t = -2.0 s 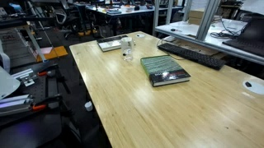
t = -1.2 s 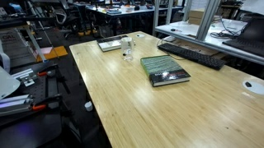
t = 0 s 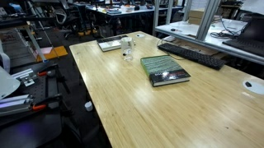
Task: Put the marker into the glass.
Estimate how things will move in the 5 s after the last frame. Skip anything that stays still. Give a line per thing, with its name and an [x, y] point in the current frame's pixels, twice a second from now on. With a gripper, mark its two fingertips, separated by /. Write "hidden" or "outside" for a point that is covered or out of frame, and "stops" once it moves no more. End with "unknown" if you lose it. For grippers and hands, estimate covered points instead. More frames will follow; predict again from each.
gripper: outside outside [113, 11]/[101, 12] [113, 18]/[100, 18] [113, 22]/[101, 20] [122, 32]/[110, 29] [124, 39]/[113, 35] [132, 42]/[121, 40] [132, 48]/[122, 46] [133, 50]/[123, 49] [133, 52]/[126, 51]

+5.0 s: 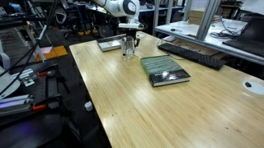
blue marker: [129, 51] [128, 52] [129, 48] [131, 27] [137, 23] [137, 23] [131, 27] [120, 27] [112, 22] [117, 22] [125, 27]
gripper: [133, 52]/[126, 51] [130, 52]/[129, 52] [130, 48]/[128, 48] [132, 26]/[131, 25] [142, 20]/[141, 19] [140, 24]/[139, 24] [134, 27]/[133, 27] [122, 28]/[120, 27] [114, 18]/[112, 18] [119, 18]/[118, 18] [128, 26]/[126, 26]

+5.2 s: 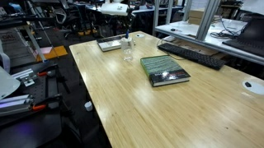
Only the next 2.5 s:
blue marker: [128, 30] [130, 34] [130, 38] [128, 42] stops
gripper: [130, 29]/[129, 29] [132, 34]/[130, 34] [132, 34]/[130, 33] [133, 35]/[127, 34] [134, 35]/[122, 33] [127, 28]/[115, 25]

